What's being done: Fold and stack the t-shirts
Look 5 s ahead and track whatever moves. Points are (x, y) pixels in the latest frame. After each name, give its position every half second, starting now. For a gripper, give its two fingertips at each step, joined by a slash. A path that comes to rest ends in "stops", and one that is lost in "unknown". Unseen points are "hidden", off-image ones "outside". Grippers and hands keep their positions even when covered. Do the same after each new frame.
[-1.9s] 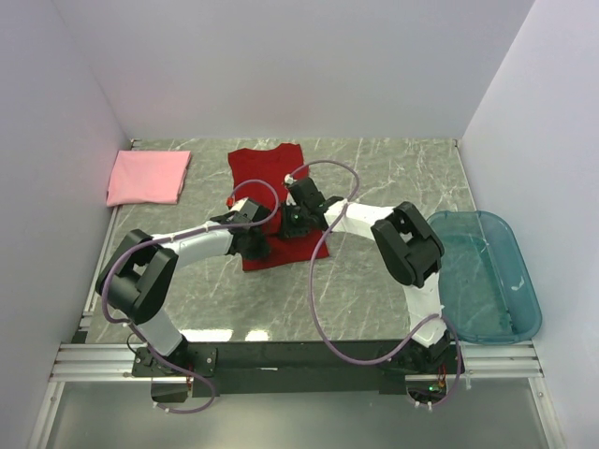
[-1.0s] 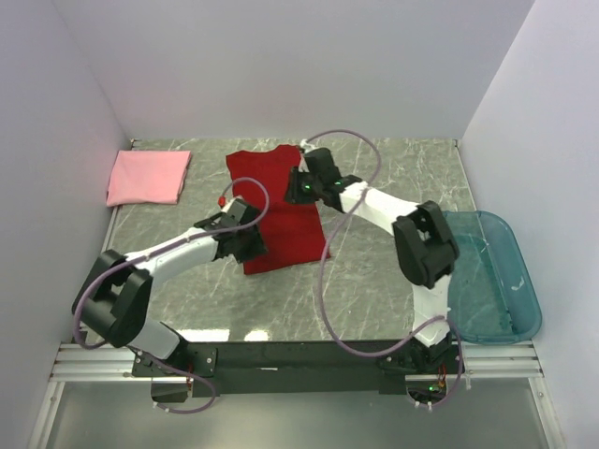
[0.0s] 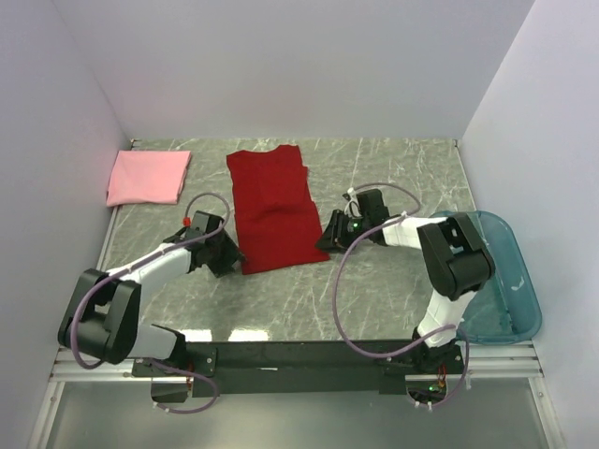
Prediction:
red t-shirt: (274, 208) (274, 208) (274, 208) (274, 208) (274, 208) (274, 211) (286, 265) (288, 264) (288, 252) (287, 243) (284, 239)
robot's left gripper: (234, 269)/(246, 258) (232, 269)/(250, 260) (237, 272)/(249, 268) (247, 269)/(247, 269) (247, 269)/(247, 269) (246, 271)/(246, 271) (252, 333)/(252, 333) (253, 299)/(253, 299) (243, 266)/(243, 266) (238, 236)/(238, 236) (238, 225)/(238, 225)
robot's right gripper: (316, 246)/(322, 249) (318, 249)/(336, 249) (321, 255)/(340, 254) (317, 256)/(334, 256) (319, 259)/(330, 258) (323, 260)/(323, 260) (348, 313)/(348, 313) (345, 271)/(345, 271) (334, 235)/(334, 235) (323, 212)/(323, 212) (317, 203)/(317, 203)

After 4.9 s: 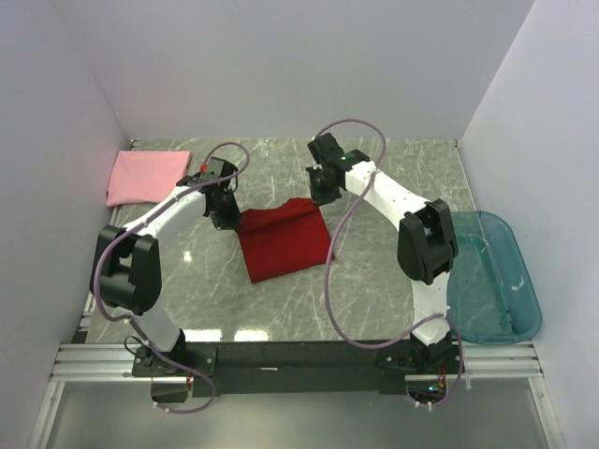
robot's left gripper: (238, 227)/(238, 227) (239, 221)/(239, 221) (230, 220)/(243, 214) (239, 219)/(254, 213) (243, 205)/(253, 198) (238, 198)/(253, 187) (249, 211)/(266, 201) (250, 261)/(257, 250) (227, 248)/(242, 232) (174, 255)/(196, 232) (173, 265)/(194, 242)
robot's right gripper: (317, 204)/(317, 204) (318, 210)/(318, 210) (316, 211)/(325, 211) (297, 206)/(306, 204) (291, 194)/(297, 196) (298, 190)/(302, 194) (306, 205)/(310, 209) (310, 247)/(314, 251) (308, 239)/(314, 241) (254, 266)/(266, 255) (248, 279)/(256, 265)

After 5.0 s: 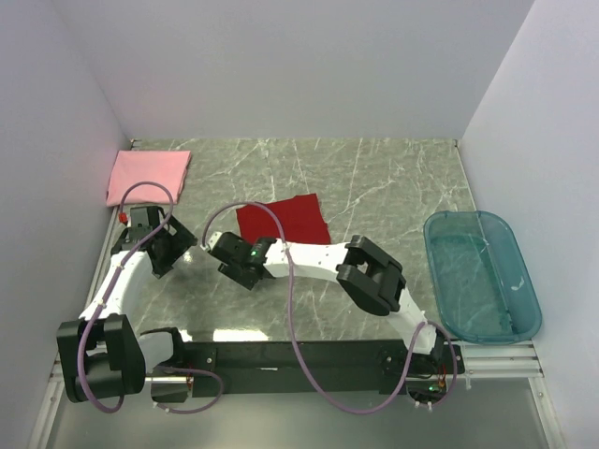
red t-shirt: (283, 234) (283, 234) (283, 232) (282, 232) (280, 232) (266, 221) (234, 198) (202, 183) (176, 173) (157, 173) (150, 175)
robot's left gripper: (173, 265)/(194, 242) (182, 263)/(202, 240) (216, 258)/(231, 236) (247, 258)/(260, 235) (253, 249)/(254, 247) (239, 224)/(239, 224) (202, 182)/(203, 182) (174, 165)/(174, 165) (151, 145)/(152, 145) (129, 154)/(130, 154) (114, 168)/(123, 166)
robot's right gripper: (248, 279)/(256, 266) (254, 270)/(254, 270) (253, 254)/(253, 254) (255, 259)/(255, 259) (254, 260)/(254, 260) (253, 265)/(269, 250) (300, 269)/(322, 254) (317, 272)/(343, 259) (315, 264)/(341, 252) (315, 266)/(341, 254) (315, 269)/(341, 257)

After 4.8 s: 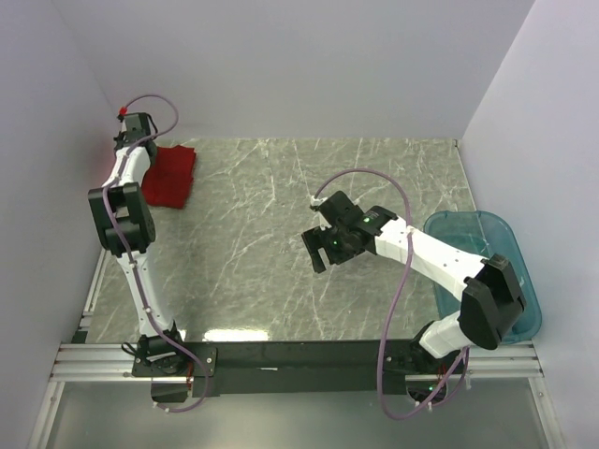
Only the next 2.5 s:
robot's left gripper: (124, 167)/(125, 167) (102, 171)/(130, 165) (165, 147)/(198, 135) (112, 228)/(144, 208) (102, 267)/(127, 243) (104, 263)/(127, 240)
robot's right gripper: (315, 269)/(341, 257) (318, 265)/(345, 254) (366, 219)/(400, 223) (426, 211)/(461, 223) (422, 224)/(457, 234) (424, 226)/(459, 234)

